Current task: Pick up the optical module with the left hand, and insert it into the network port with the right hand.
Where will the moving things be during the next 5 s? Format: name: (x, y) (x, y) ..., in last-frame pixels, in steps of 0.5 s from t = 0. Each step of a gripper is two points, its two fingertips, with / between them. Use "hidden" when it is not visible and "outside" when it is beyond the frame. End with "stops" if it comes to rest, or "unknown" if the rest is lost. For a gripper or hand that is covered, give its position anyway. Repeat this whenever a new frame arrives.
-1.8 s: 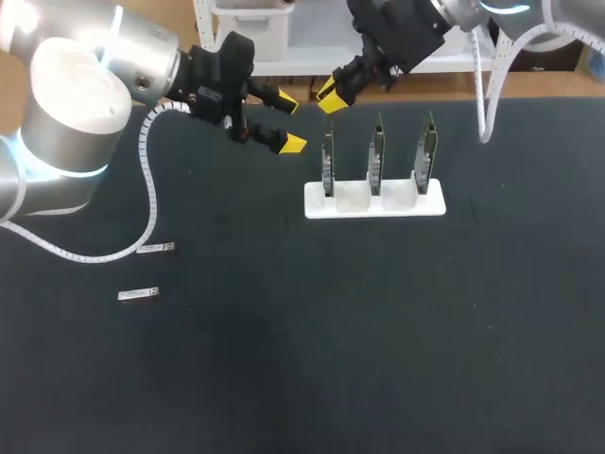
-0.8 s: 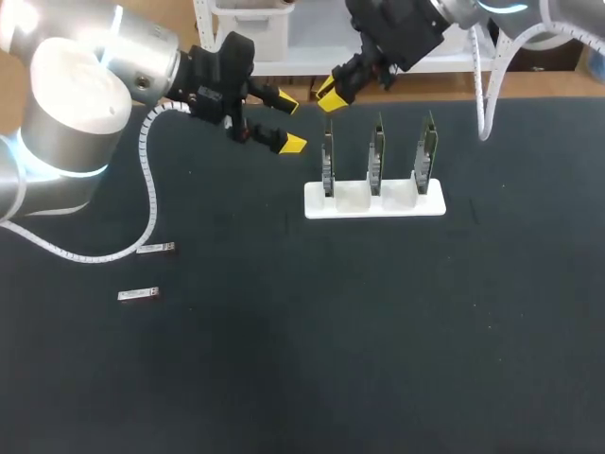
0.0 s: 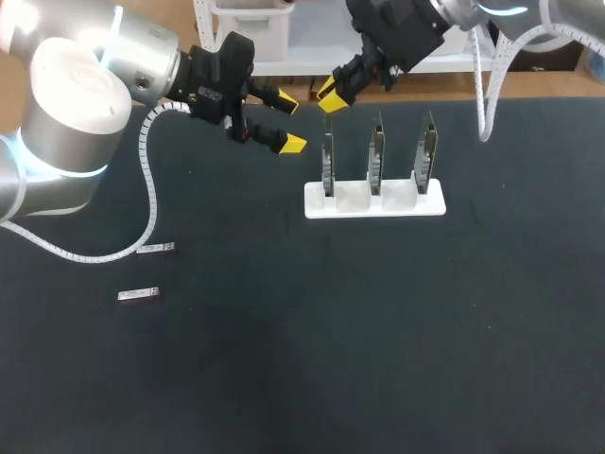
silver optical module: (327, 113) (327, 112) (327, 113) (327, 113) (328, 113) (328, 113) (328, 114) (328, 115) (328, 116) (328, 121) (328, 130)

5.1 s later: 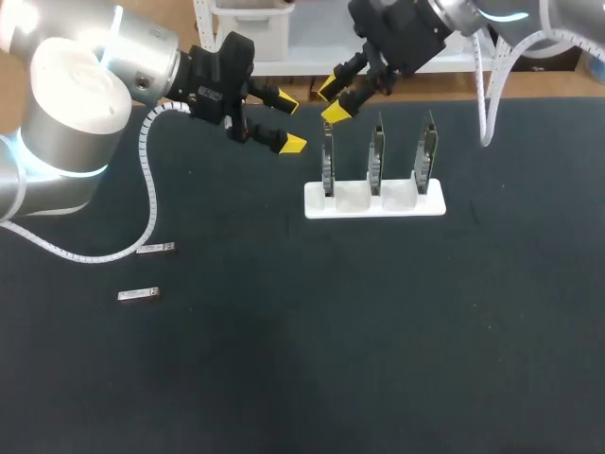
robot's right gripper: (327, 116)/(324, 96) (340, 101)/(339, 82) (347, 95)/(347, 95) (339, 103)/(339, 103) (332, 106)/(331, 106) (327, 110)/(327, 110) (324, 118)/(324, 117) stops

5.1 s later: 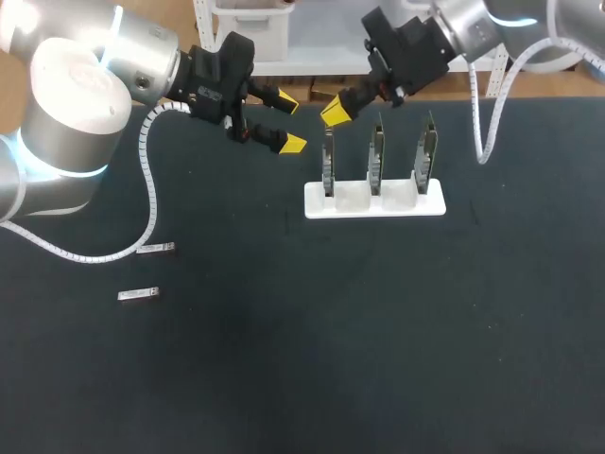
robot's right gripper: (326, 119)/(326, 119) (324, 118)/(324, 118) (324, 120)/(324, 120) (324, 121)/(324, 121) (324, 111)/(324, 111) (352, 92)/(352, 91) (383, 100)/(383, 100) (405, 108)/(405, 108) stops

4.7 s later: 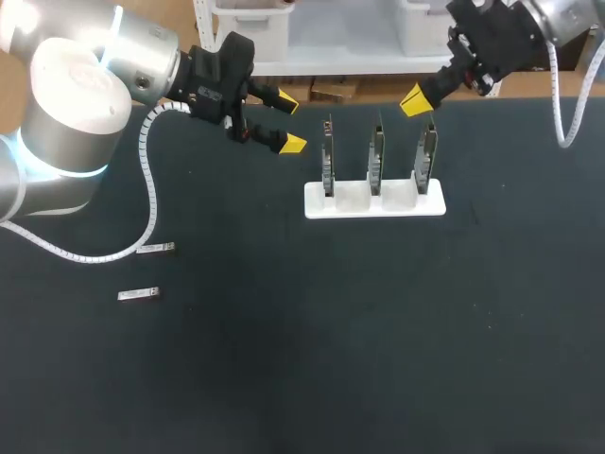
robot's left gripper: (294, 109)/(301, 144) (294, 109)/(301, 144) (294, 109)/(301, 144) (294, 109)/(301, 144) (287, 98)/(295, 137) (224, 136)/(231, 181) (196, 140)/(210, 182) (189, 153)/(201, 198) (146, 178)/(157, 224) (133, 198)/(142, 246) (135, 214)/(141, 261)
robot's right gripper: (405, 109)/(404, 109) (406, 110)/(405, 110) (409, 121)/(404, 106) (412, 129)/(401, 99) stops

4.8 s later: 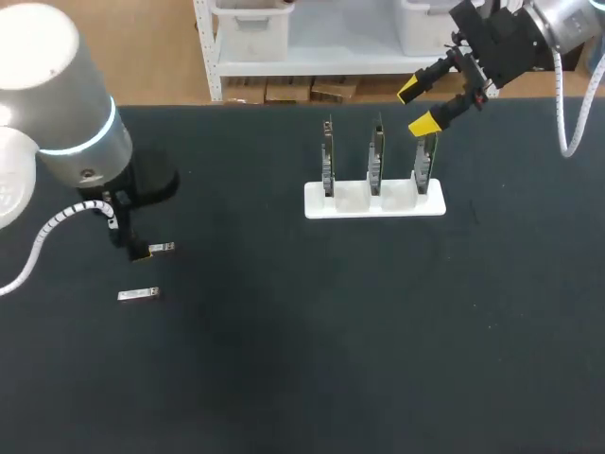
silver optical module: (156, 248) (156, 248) (156, 248) (156, 248) (156, 248) (156, 248) (156, 248) (156, 248) (156, 248) (156, 246) (161, 231)
robot's left gripper: (136, 207)/(144, 255) (133, 219)/(136, 266) (135, 222)/(138, 268) (136, 222)/(138, 266) (139, 227)/(141, 270) (143, 229)/(145, 272) (142, 231)/(145, 274) (143, 231)/(146, 274) (144, 233)/(147, 270) (144, 243)/(145, 249) (147, 239)/(147, 244)

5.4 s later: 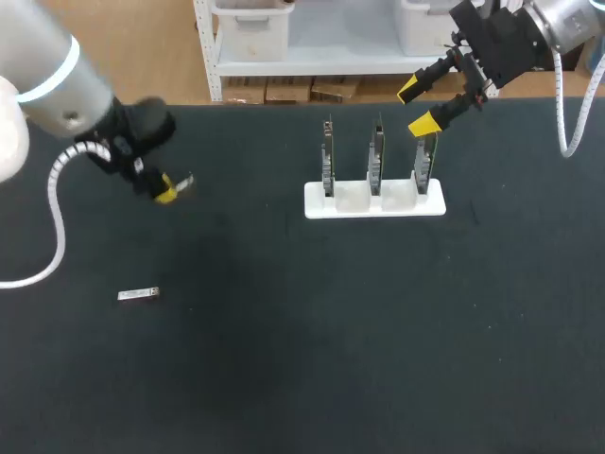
silver optical module: (179, 188) (181, 124) (178, 128) (208, 107) (239, 86) (270, 68) (306, 66) (342, 63) (361, 74) (376, 89) (383, 94)
robot's left gripper: (166, 195)/(168, 200) (170, 131)/(172, 135) (168, 135)/(169, 139) (244, 86)/(245, 91) (264, 86)/(263, 90) (265, 74)/(265, 79) (303, 70)/(303, 75) (338, 71)/(339, 75) (357, 93)/(358, 97) (373, 101)/(373, 105) (376, 102)/(377, 107)

